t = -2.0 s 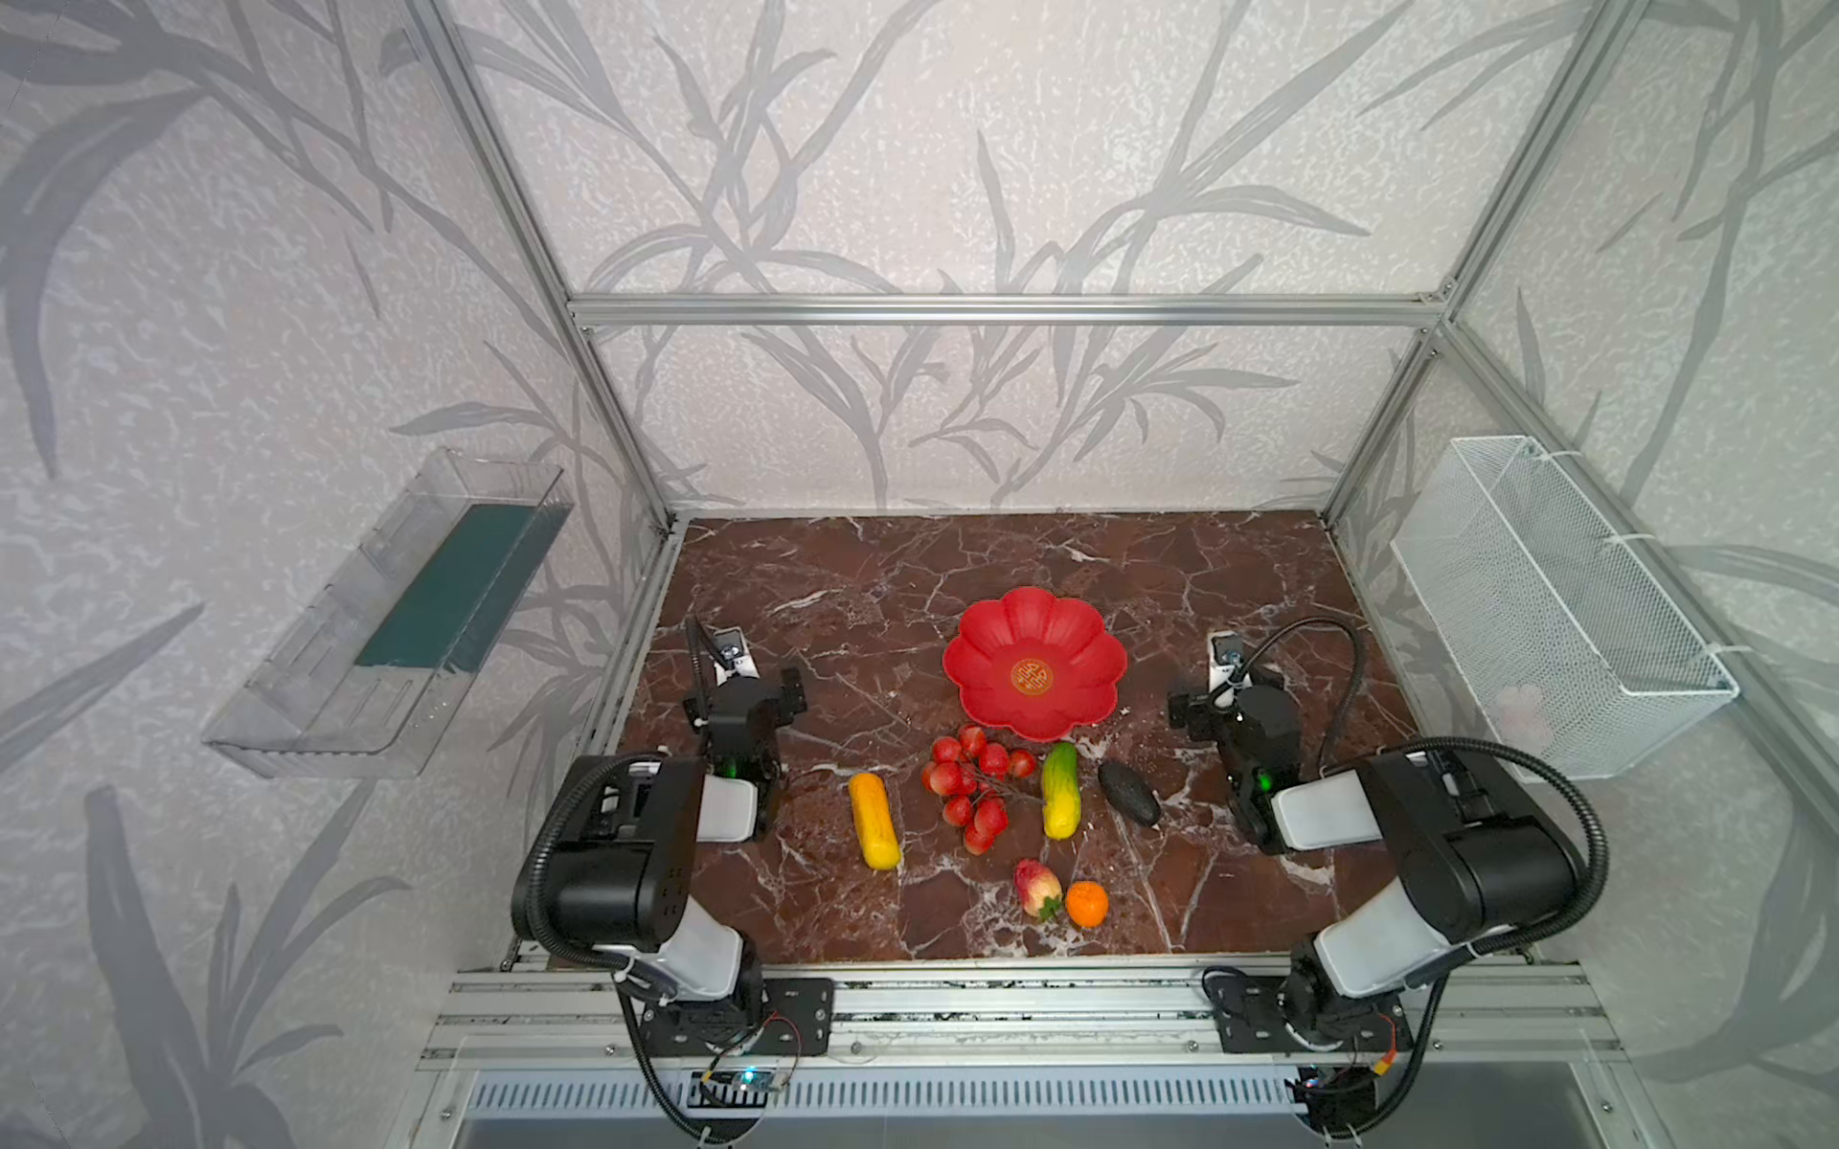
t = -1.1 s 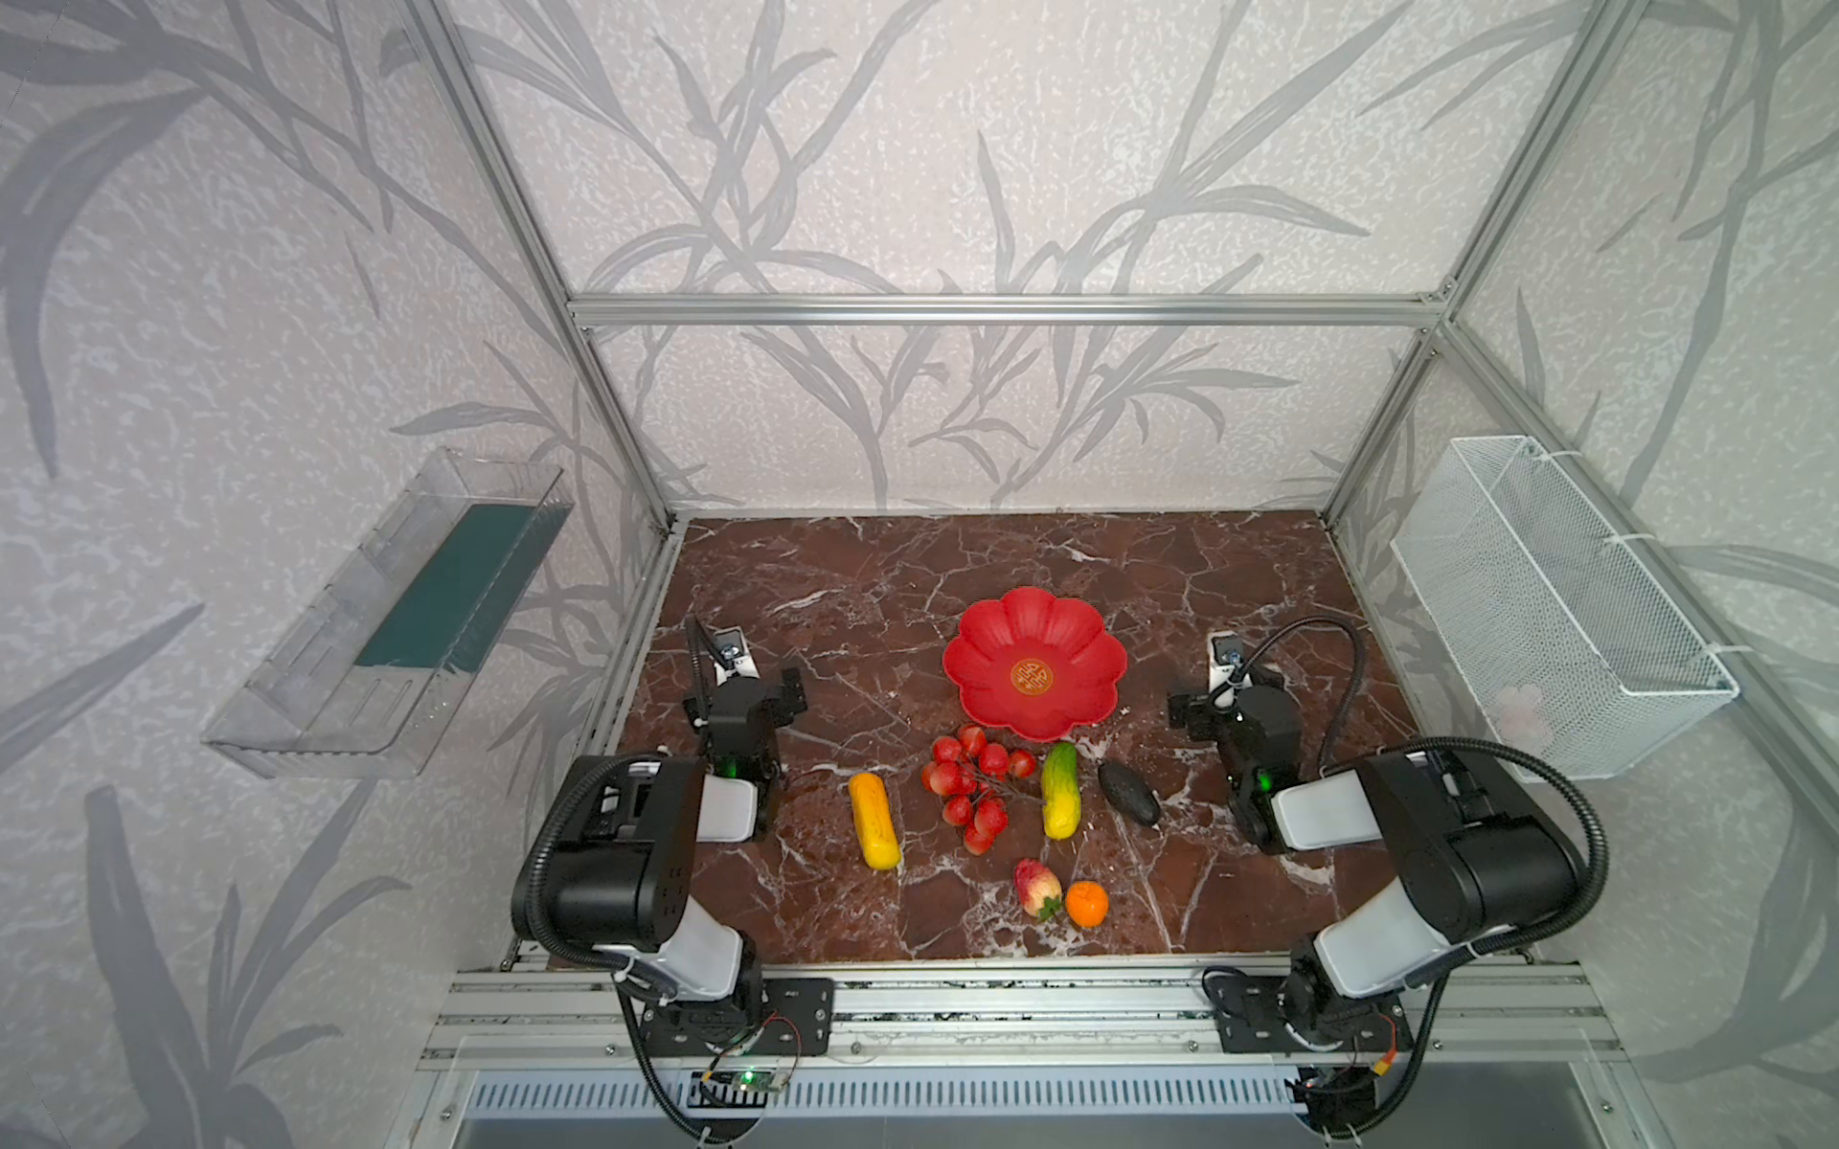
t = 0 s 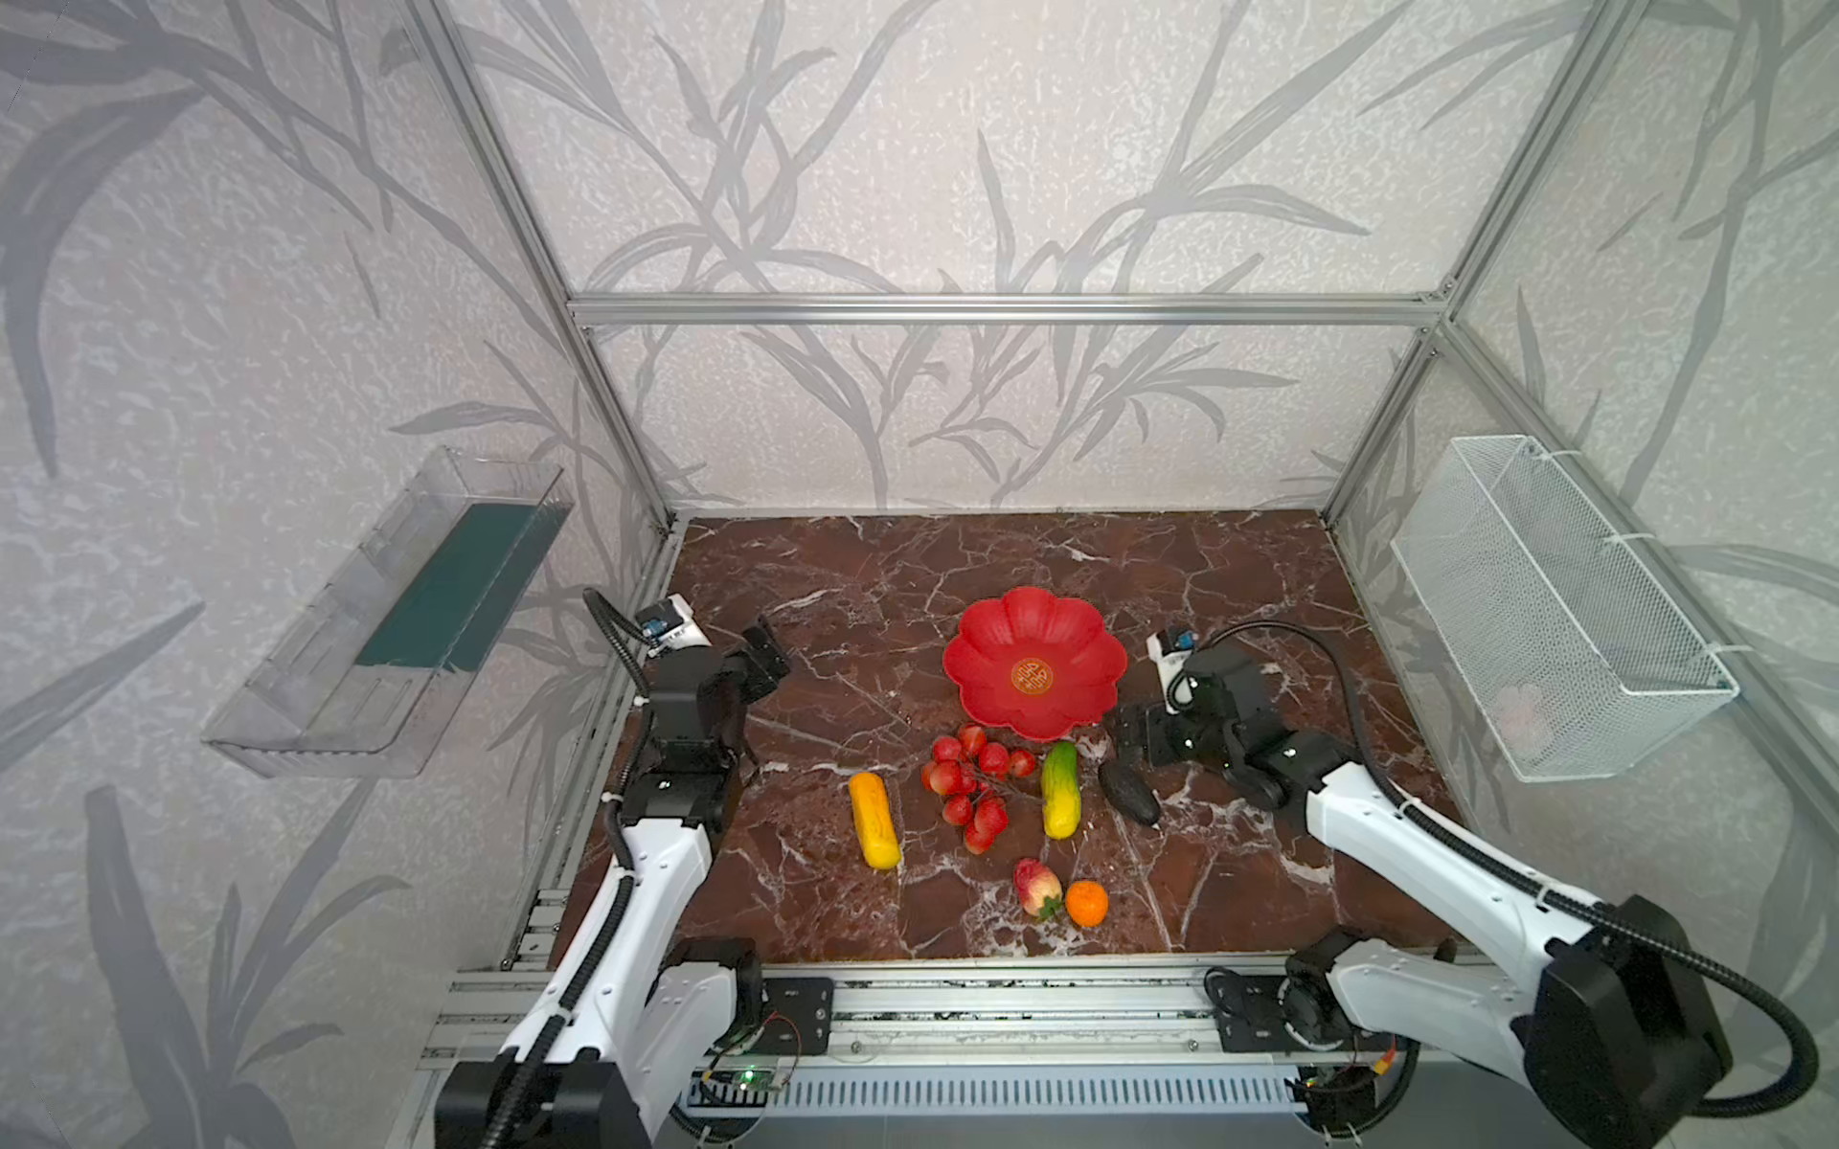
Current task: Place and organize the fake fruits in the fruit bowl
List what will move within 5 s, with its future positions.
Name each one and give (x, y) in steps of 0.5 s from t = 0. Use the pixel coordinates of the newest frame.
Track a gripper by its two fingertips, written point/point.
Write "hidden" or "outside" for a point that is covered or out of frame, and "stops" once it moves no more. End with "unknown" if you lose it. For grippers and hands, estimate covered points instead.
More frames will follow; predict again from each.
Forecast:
dark avocado: (1129, 793) (1129, 793) (1129, 793) hidden hidden hidden (1009, 687) stops
yellow-orange squash: (874, 819) (874, 819) (874, 819) (874, 819) (874, 819) (874, 819) (874, 819) (875, 820) (876, 821) (887, 789) (914, 708)
robot's left gripper: (703, 652)/(760, 620) (733, 710)/(789, 680) (726, 744)/(787, 714) (724, 750)/(784, 719) (716, 752)/(778, 720) (716, 754)/(777, 721) (765, 779)/(811, 748) (827, 800)/(874, 776) (850, 809)/(895, 787) (866, 806)/(893, 794) (892, 706)/(918, 696)
robot's right gripper: (1107, 716)/(1170, 705) (1101, 797)/(1161, 780) (1106, 802)/(1145, 791) (1108, 738)/(1136, 730) (1016, 677)/(1040, 667) (987, 694)/(1022, 679) (1016, 668)/(1073, 650) (1052, 675)/(1113, 659) (1066, 672)/(1127, 659) stops

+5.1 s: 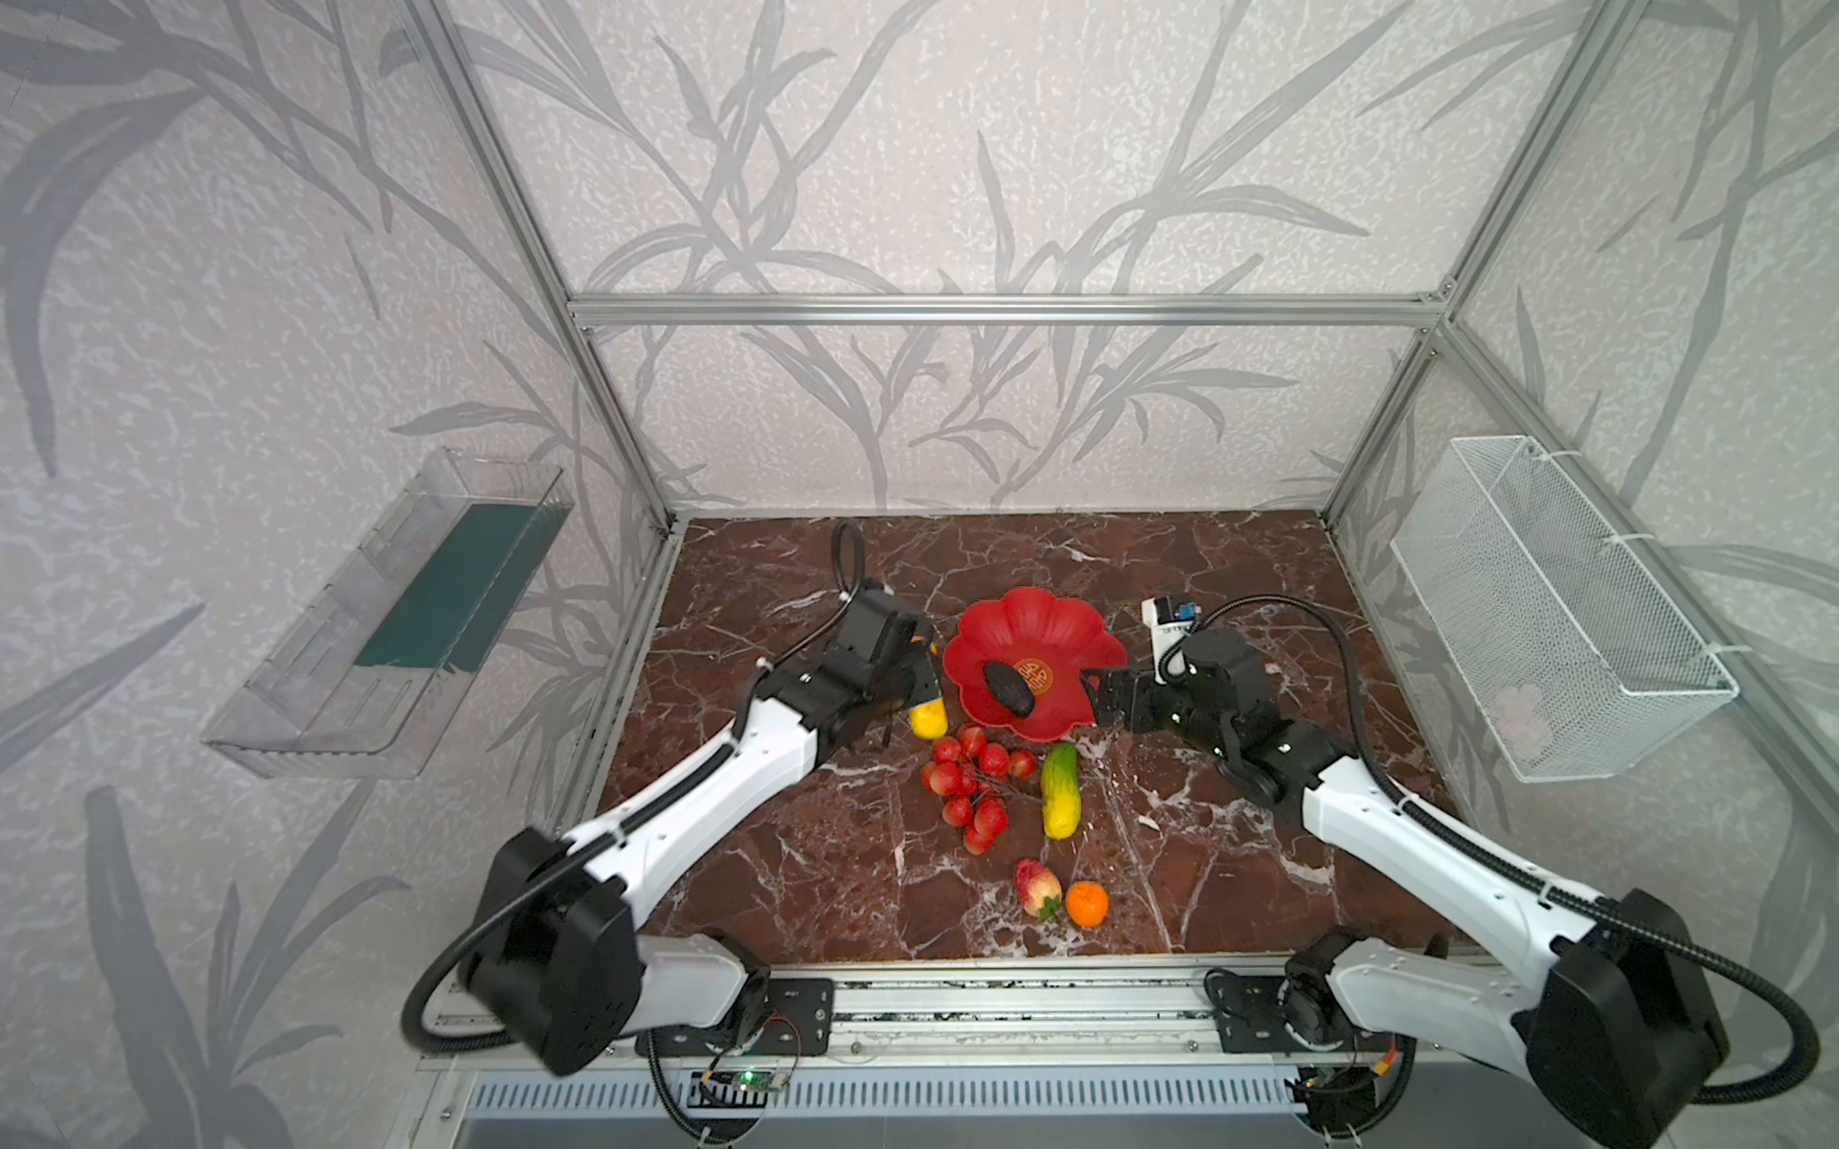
yellow-orange squash: (919, 692) (1024, 641) (1041, 658) (1044, 669) stops
green-yellow papaya: (1060, 790) (1060, 790) (1060, 790) (1060, 790) (1061, 789) (1067, 774) (1089, 711) (1092, 669) (1067, 669) stops
robot's left gripper: (913, 674)/(939, 665) (1031, 615)/(1054, 608) (1031, 649)/(1055, 640) (1024, 628)/(1058, 617) (925, 608)/(972, 597) (798, 695)/(853, 675) (773, 727)/(828, 702) (795, 748)/(848, 729) (847, 763)/(889, 753) (980, 803)/(1022, 816) (1056, 874)/(1102, 902)
robot's right gripper: (1083, 673)/(1145, 665) (1116, 703)/(1179, 697) (1117, 717)/(1180, 710) (1093, 745)/(1149, 737) (1049, 794)/(1102, 780) (1043, 786)/(1071, 782) (1099, 757)/(1126, 751) (1076, 663)/(1101, 660) (1046, 664)/(1088, 658) (1085, 646)/(1147, 638) (1104, 670)/(1167, 664)

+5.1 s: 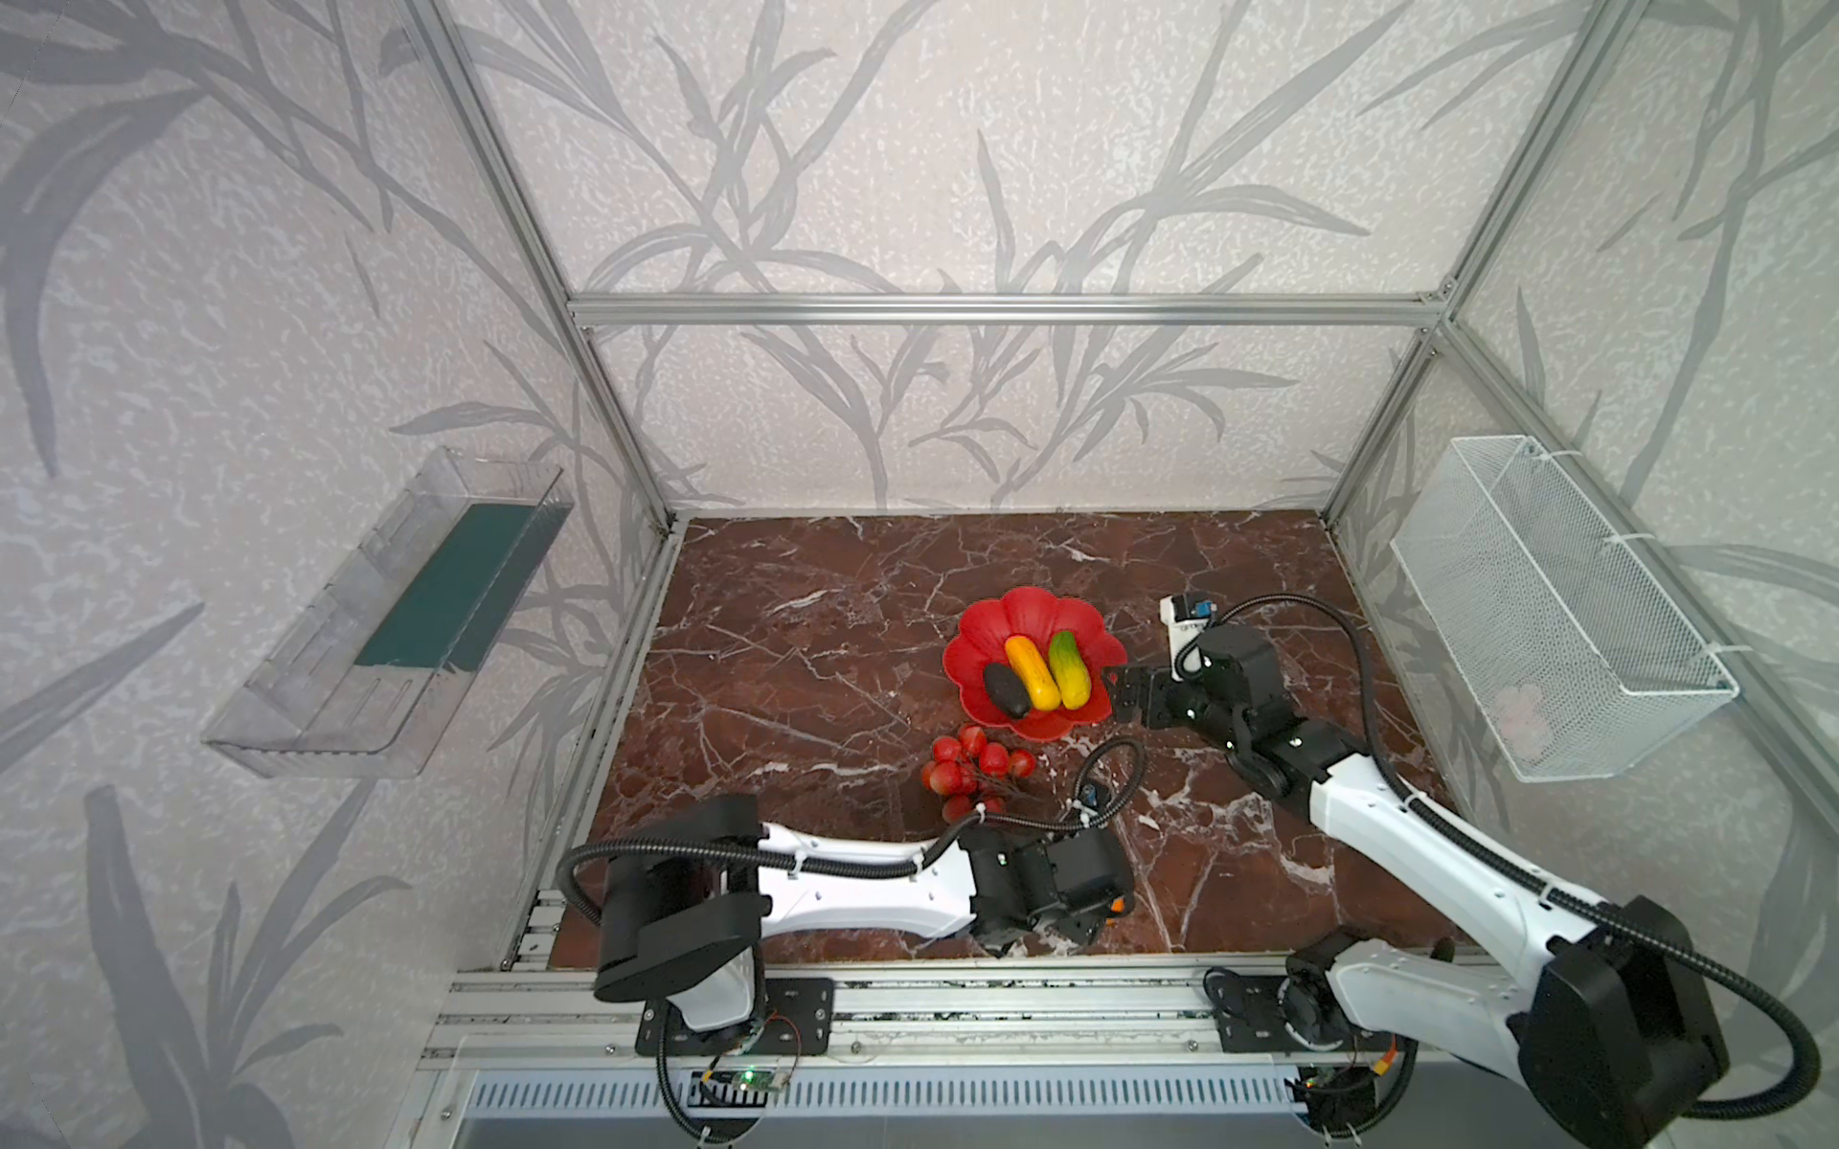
robot's left gripper: (1060, 871)/(1107, 899) (1029, 868)/(1078, 892) (1013, 875)/(1063, 899) (1013, 893)/(1051, 911) (1018, 828)/(1048, 840) (1033, 689)/(1059, 698) (1034, 707)/(1060, 717) (1016, 657)/(1066, 672) (875, 659)/(946, 662) (796, 700)/(868, 689) (784, 718)/(853, 705)
robot's right gripper: (1104, 670)/(1167, 664) (1107, 671)/(1170, 665) (1107, 671)/(1170, 665) (1108, 670)/(1171, 664) (1108, 671)/(1171, 665) (1117, 698)/(1179, 693) (1119, 723)/(1177, 719) (1083, 793)/(1137, 780) (1080, 893)/(1130, 876) (1075, 909)/(1112, 897) (1069, 771)/(1095, 762)

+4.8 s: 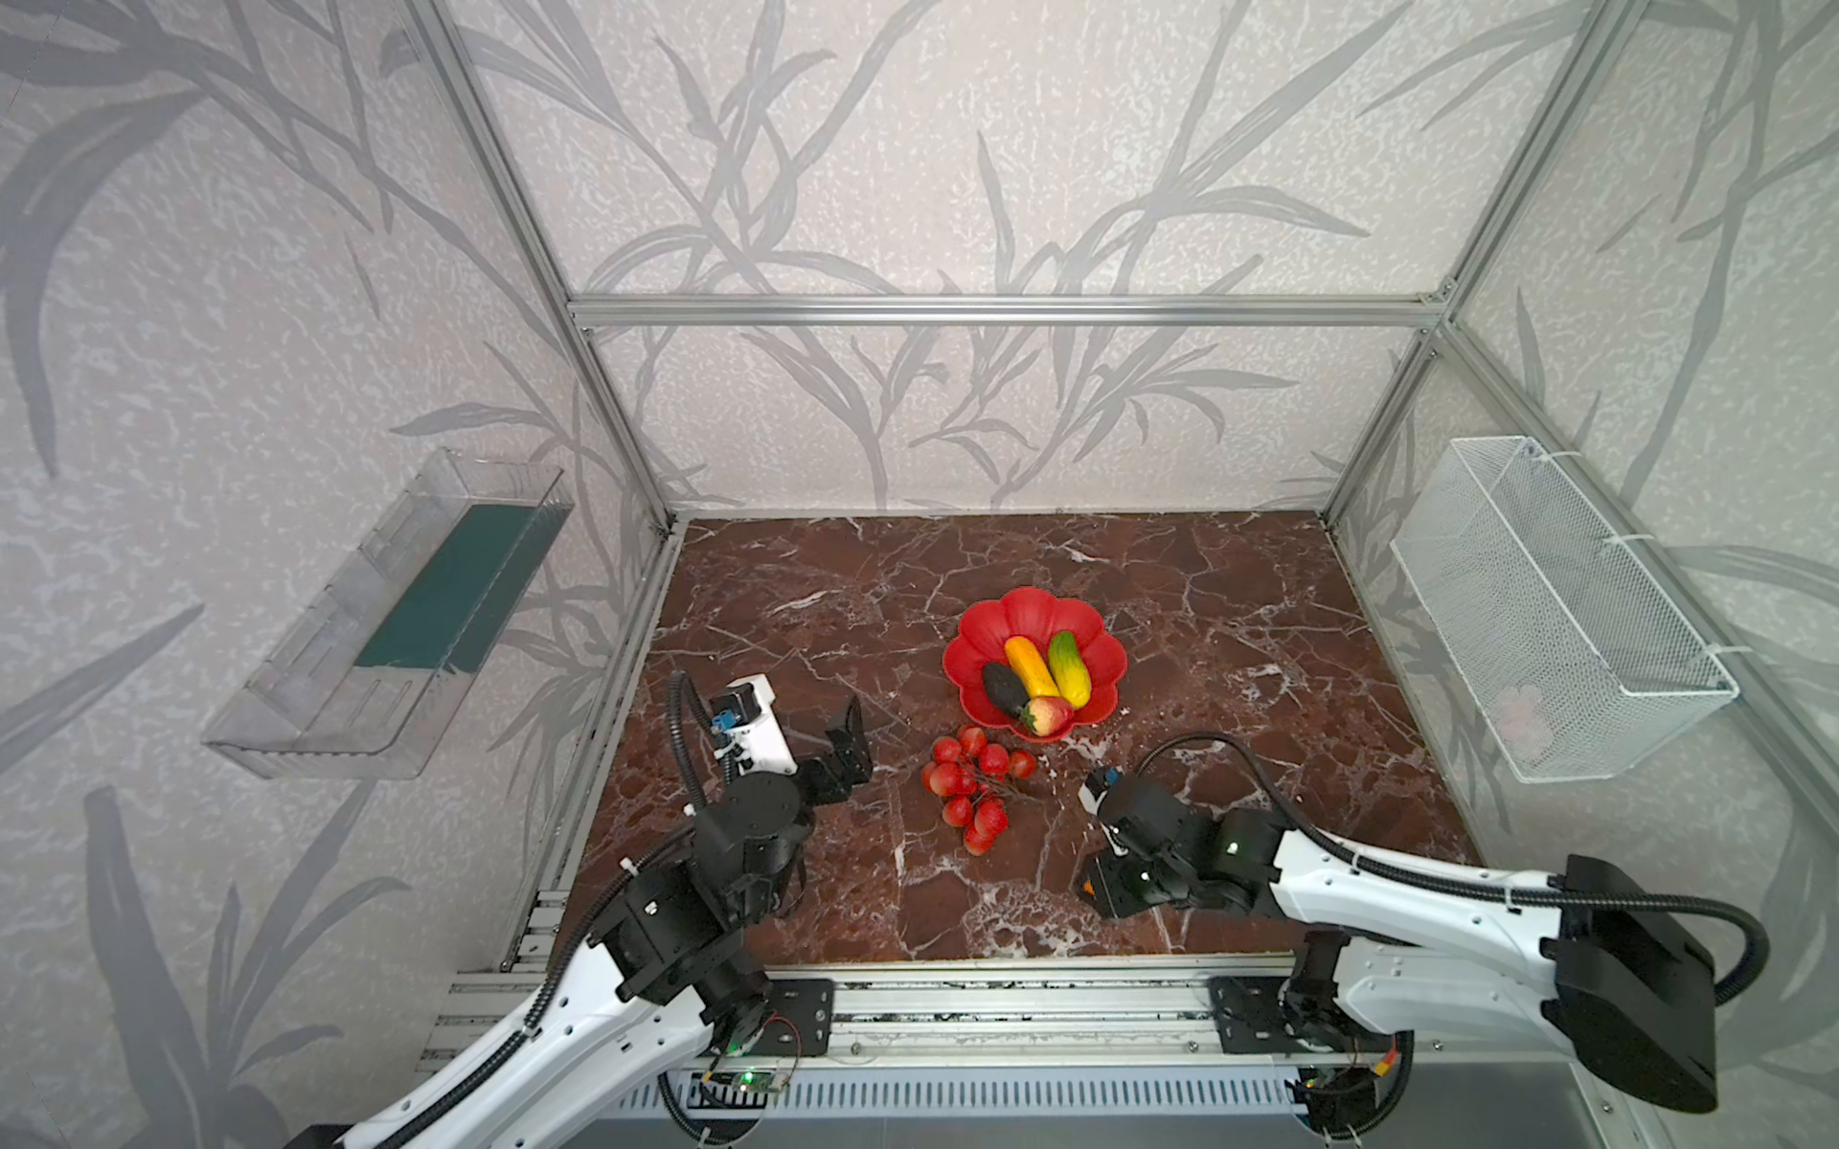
small orange: (1098, 888) hidden hidden (1031, 623) stops
robot's left gripper: (786, 714)/(856, 700) (791, 723)/(857, 711) (848, 735)/(905, 740) (908, 739)/(953, 759) (1013, 770)/(1042, 803) (1021, 791)/(1043, 822) (1022, 792)/(1028, 801) (1003, 777)/(1004, 777) (961, 729)/(961, 729) (984, 760)/(997, 774) (1014, 790)/(1031, 819)
robot's right gripper: (1078, 890)/(1103, 881) (1055, 666)/(1081, 662) (1023, 611)/(1047, 607) (1016, 613)/(1060, 604) (1078, 631)/(1138, 627) (1101, 664)/(1164, 658) (1105, 672)/(1168, 667) stops

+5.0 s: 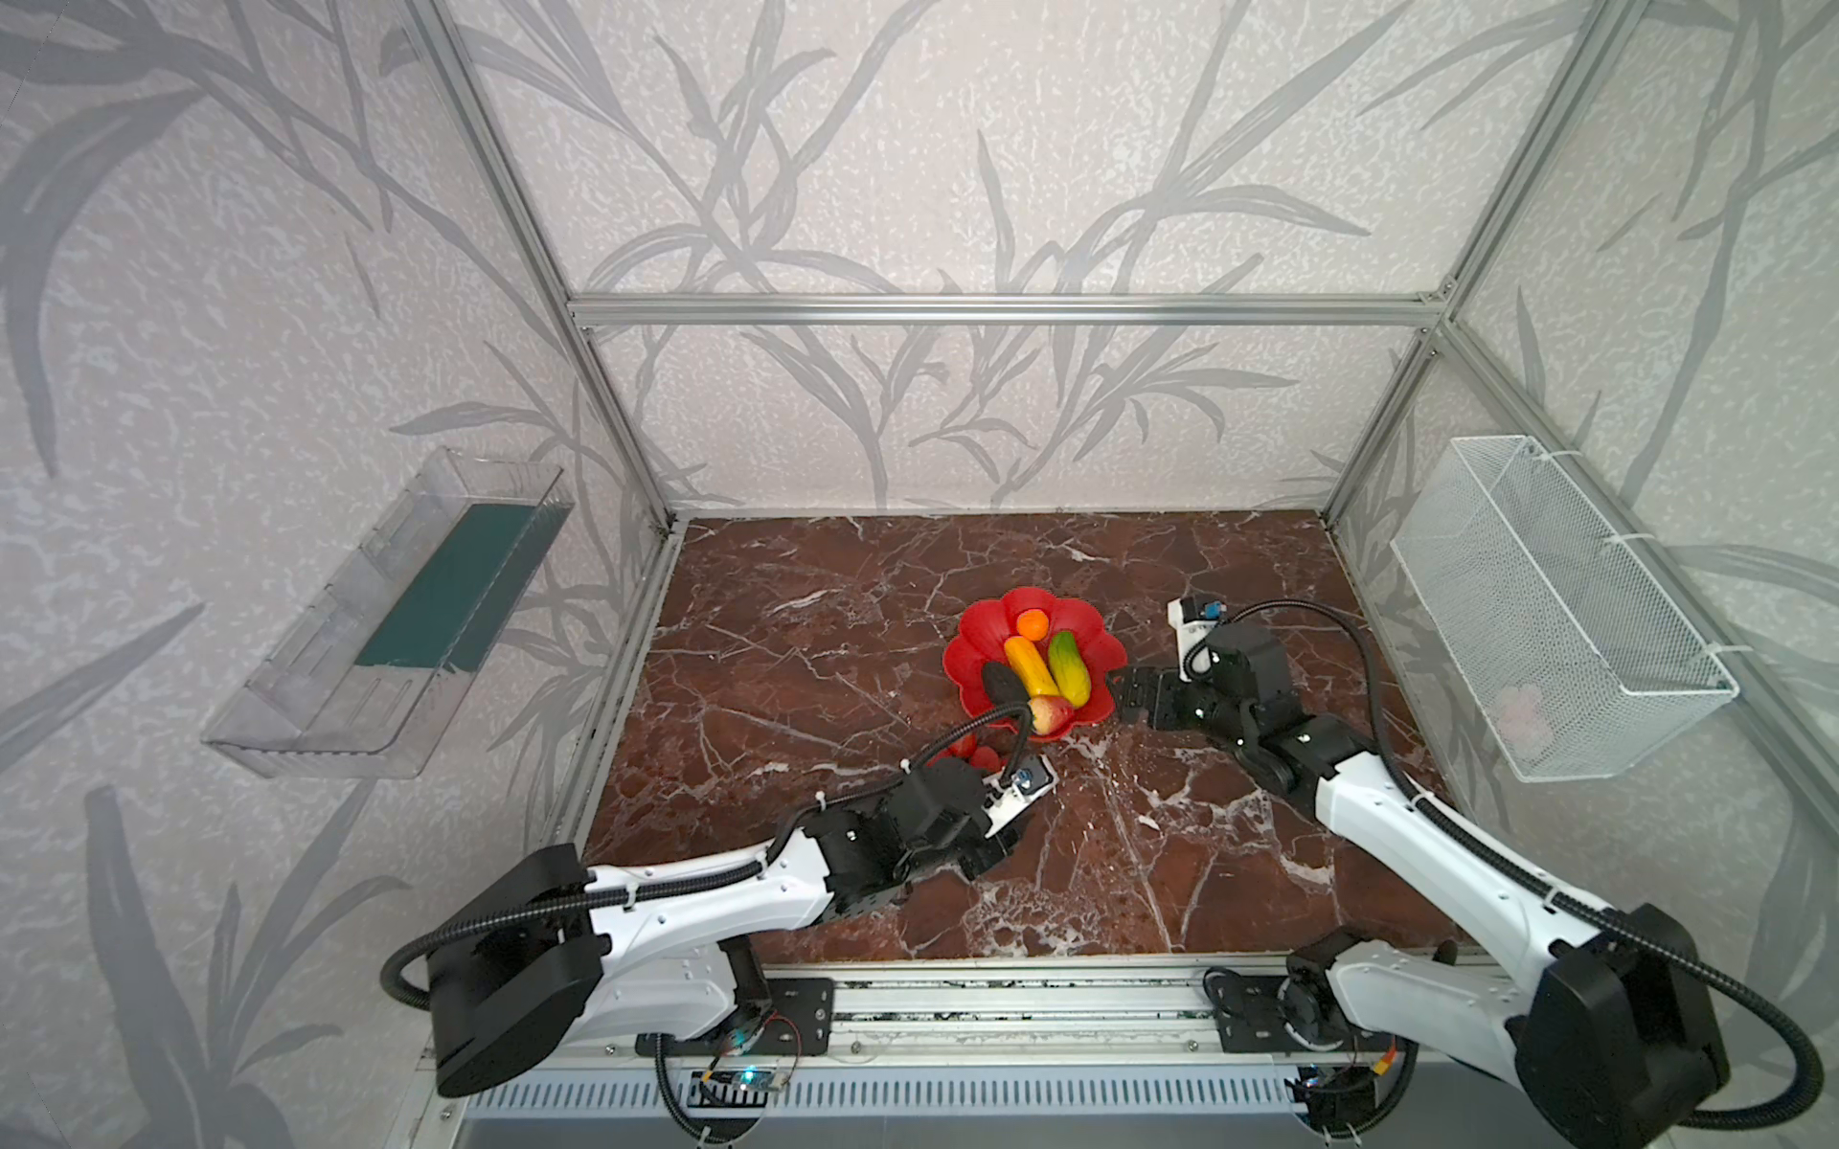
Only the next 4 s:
bunch of red lychees: (971, 790) (968, 784) (968, 783) (968, 778) hidden hidden hidden (1003, 652) (1003, 652)
robot's left gripper: (1017, 788)/(1033, 817) (1029, 795)/(1041, 825) (1035, 777)/(1038, 785) (991, 745)/(992, 746) (1014, 645)/(1016, 646) (1079, 630)/(1080, 632) (1016, 563)/(1077, 609) (740, 668)/(818, 669) (715, 698)/(784, 686)
robot's right gripper: (1106, 675)/(1167, 674) (1113, 673)/(1173, 673) (1121, 671)/(1182, 671) (1118, 673)/(1177, 674) (1123, 674)/(1184, 675) (1140, 689)/(1202, 689) (1163, 683)/(1231, 682) (1182, 703)/(1253, 695) (1172, 676)/(1239, 665)

